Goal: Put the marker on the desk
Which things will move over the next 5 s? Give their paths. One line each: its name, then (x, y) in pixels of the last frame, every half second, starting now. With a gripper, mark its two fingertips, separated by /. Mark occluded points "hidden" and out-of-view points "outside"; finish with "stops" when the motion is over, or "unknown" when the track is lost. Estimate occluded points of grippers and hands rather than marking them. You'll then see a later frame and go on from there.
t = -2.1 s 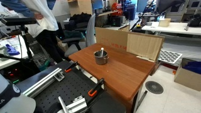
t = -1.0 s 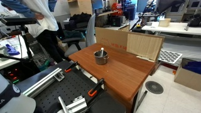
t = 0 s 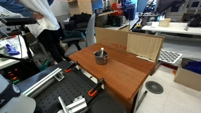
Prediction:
gripper: outside (115, 4)/(97, 2) (115, 24)/(99, 21) (114, 37)/(100, 34) (113, 44)/(99, 42) (111, 49)/(98, 47) (111, 51)/(98, 50) (110, 53)/(98, 52) (109, 53)/(97, 53) (108, 53)/(98, 53) (108, 53)/(104, 53)

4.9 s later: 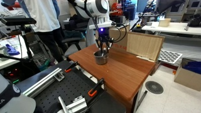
white marker with black cap: (103, 55) (102, 55) (103, 55) (104, 54) (106, 50) (108, 49) (112, 50) (115, 51) (118, 56) (120, 60) (122, 65)
gripper: (108, 53)/(102, 53) (108, 53)/(101, 53) (108, 53)/(104, 53) (107, 52)/(104, 52) (108, 48)/(105, 49) (113, 39)/(109, 39) (117, 38)/(113, 37) (119, 47)/(116, 46) (122, 55)/(119, 53) (124, 58)/(121, 57) (125, 63)/(123, 61)

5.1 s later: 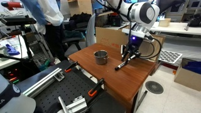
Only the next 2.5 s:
gripper: (126, 63)/(122, 61) (130, 63)/(121, 58) (132, 61)/(121, 55) (136, 49)/(124, 45) (132, 40)/(119, 36) (129, 40)/(116, 36)

